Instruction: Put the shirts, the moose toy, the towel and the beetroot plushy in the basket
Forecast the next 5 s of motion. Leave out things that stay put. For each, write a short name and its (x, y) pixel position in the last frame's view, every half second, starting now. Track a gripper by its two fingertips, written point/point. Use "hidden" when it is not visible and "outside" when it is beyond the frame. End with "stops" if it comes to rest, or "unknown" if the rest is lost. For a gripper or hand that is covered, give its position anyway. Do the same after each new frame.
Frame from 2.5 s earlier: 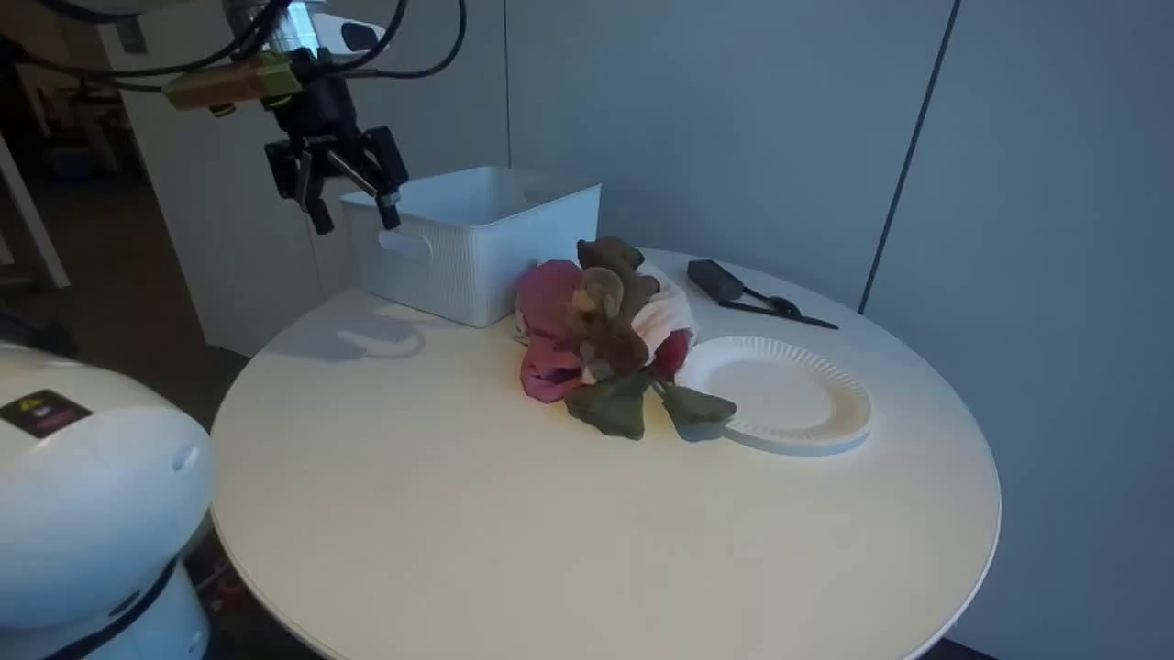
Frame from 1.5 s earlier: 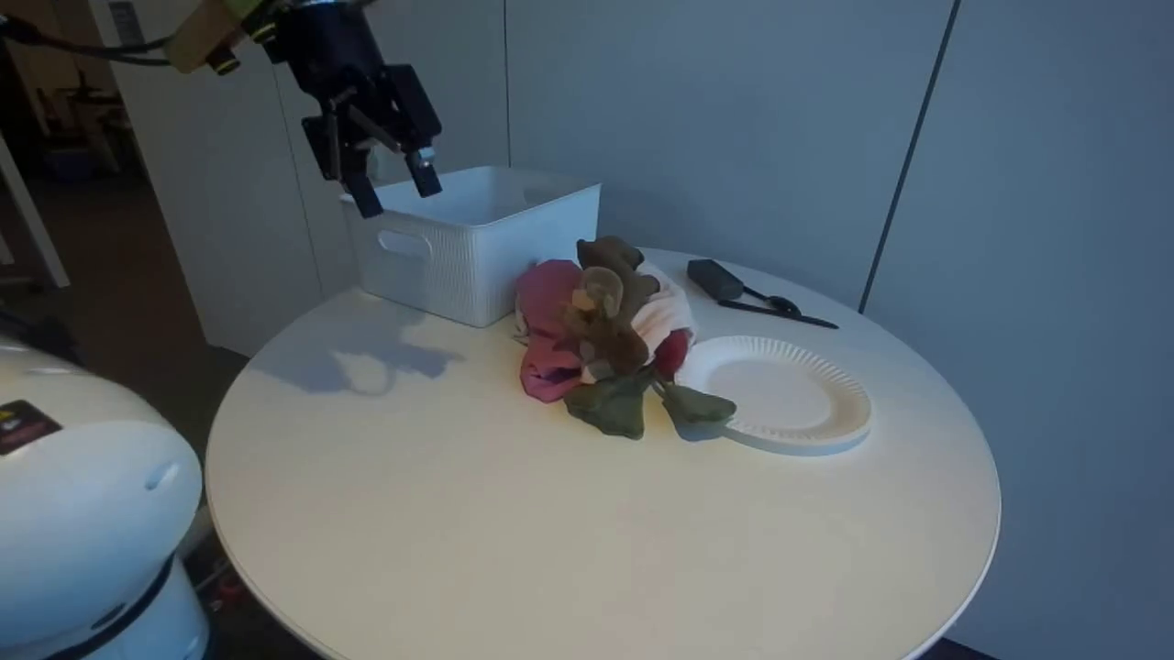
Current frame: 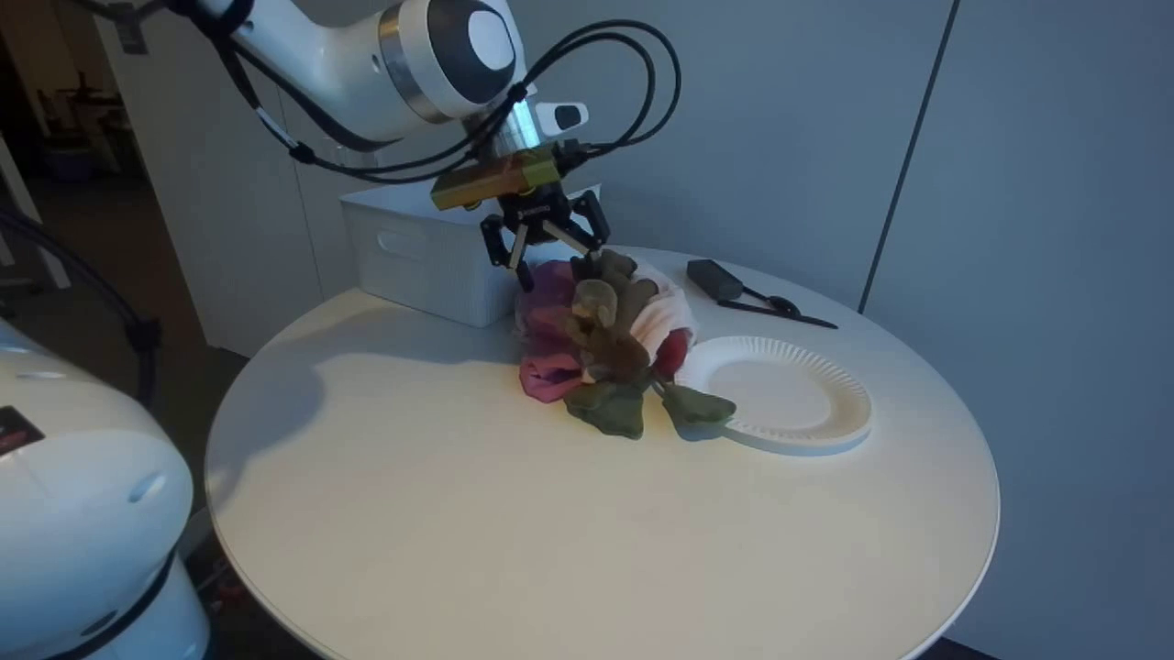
brown moose toy: (609, 313) (612, 318) (600, 314) (587, 304) (589, 299) (596, 299) (595, 300) (594, 302) (593, 307) (587, 306) (579, 210)
magenta shirt: (552, 330) (558, 332) (558, 335) (556, 334) (553, 320) (552, 309) (552, 312) (551, 313) (548, 318) (548, 322) (564, 294)
pale pink shirt: (653, 319) (662, 321) (659, 316) (652, 312) (648, 314) (648, 315) (648, 315) (648, 315) (649, 315) (652, 312) (628, 277)
gripper: (594, 278)/(533, 290) (591, 296)/(532, 317) (582, 306)/(529, 324) (570, 307)/(545, 314) (558, 296)/(556, 296) (574, 201)/(572, 202) (586, 185)/(565, 193) (615, 259)/(563, 272) (627, 301)/(570, 312) (609, 310)/(578, 314) (596, 210)/(583, 216)

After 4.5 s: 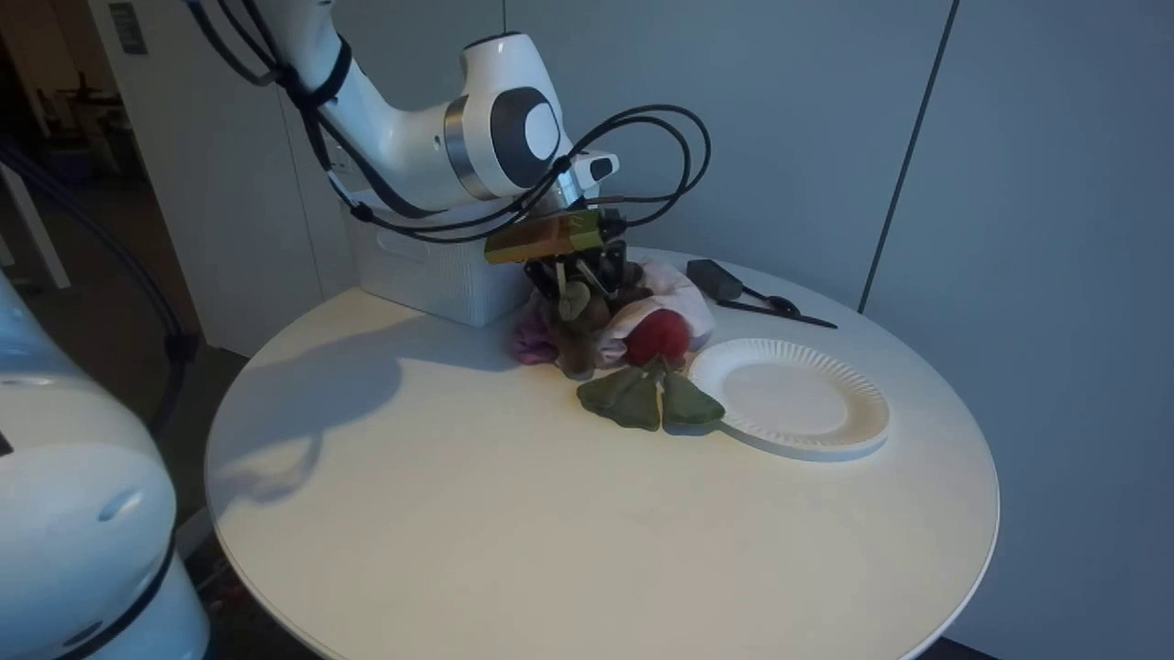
brown moose toy: (587, 312) (583, 222) (525, 55) (506, 105) (487, 156) (477, 197) (503, 199) (528, 202) (528, 202) hidden hidden
magenta shirt: (547, 323) (568, 303) (504, 170) (489, 189) (474, 207) (463, 221) stops
pale pink shirt: (653, 313) (631, 285) (583, 165) (554, 183) (524, 200) (500, 214) stops
gripper: (611, 311)/(578, 316) (597, 221)/(584, 226) (540, 36)/(528, 49) outside (491, 99)/(482, 107) (477, 187)/(460, 196) (507, 58)/(464, 92) outside/(512, 28) (599, 162)/(535, 176) (589, 240)/(531, 240) (596, 273)/(542, 272)

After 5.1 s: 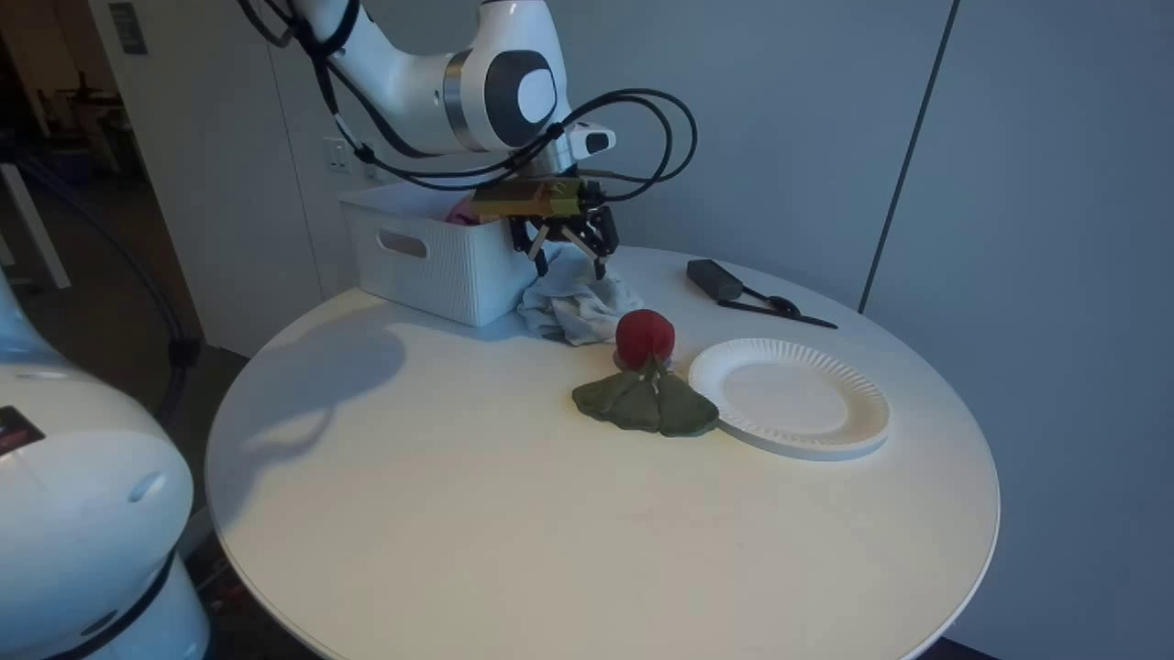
light grey towel: (578, 301) (578, 306) (596, 293) (616, 280) (620, 194) (565, 70) (465, 85) (485, 183) (488, 199) stops
gripper: (599, 276)/(546, 275) (617, 290)/(566, 287) (605, 310)/(576, 305) (617, 269)/(614, 269) (636, 112)/(631, 115) outside outside/(480, 0) (474, 167)/(470, 167) (485, 187)/(466, 189) (519, 43)/(472, 64) (563, 102)/(519, 123)

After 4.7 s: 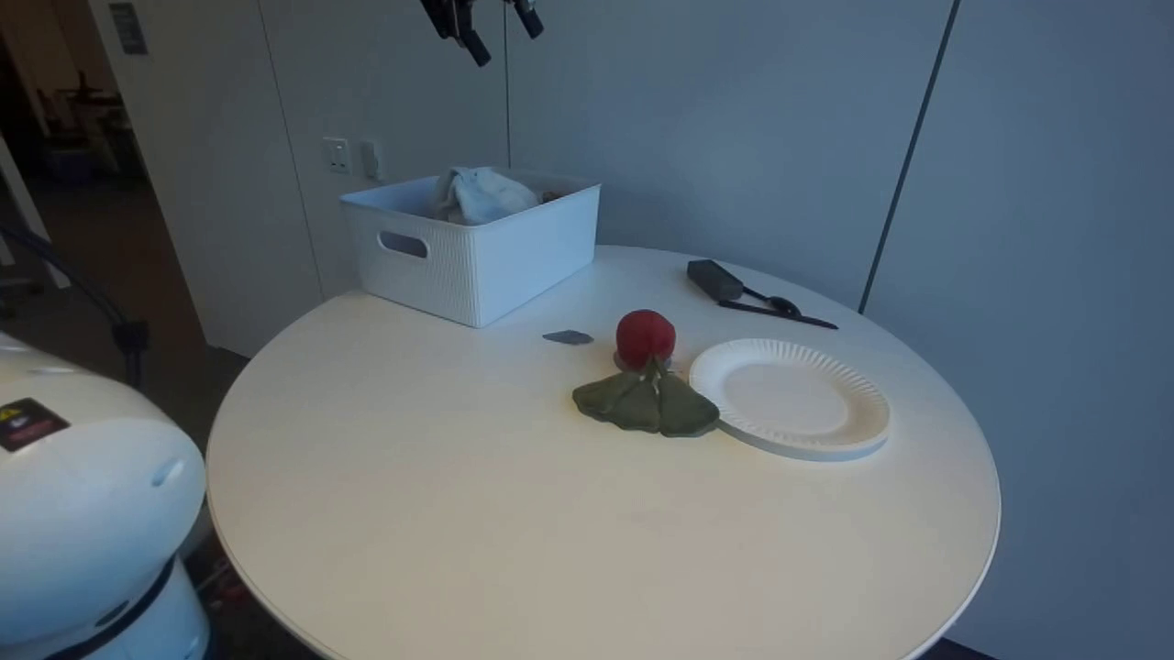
beetroot plushy: (646, 376) (646, 376) (646, 376) (646, 375) (642, 370) (627, 305) (601, 184) (543, 67) (485, 73) (446, 153) (422, 202)
gripper: (541, 35)/(492, 63) (576, 181)/(535, 190) (607, 301)/(571, 297) (642, 352)/(606, 352) (645, 358)/(627, 357) (620, 310)/(617, 310) (617, 159)/(614, 161) (512, 5)/(509, 9) (480, 57)/(476, 59) (457, 144)/(453, 144) (433, 178)/(412, 175)

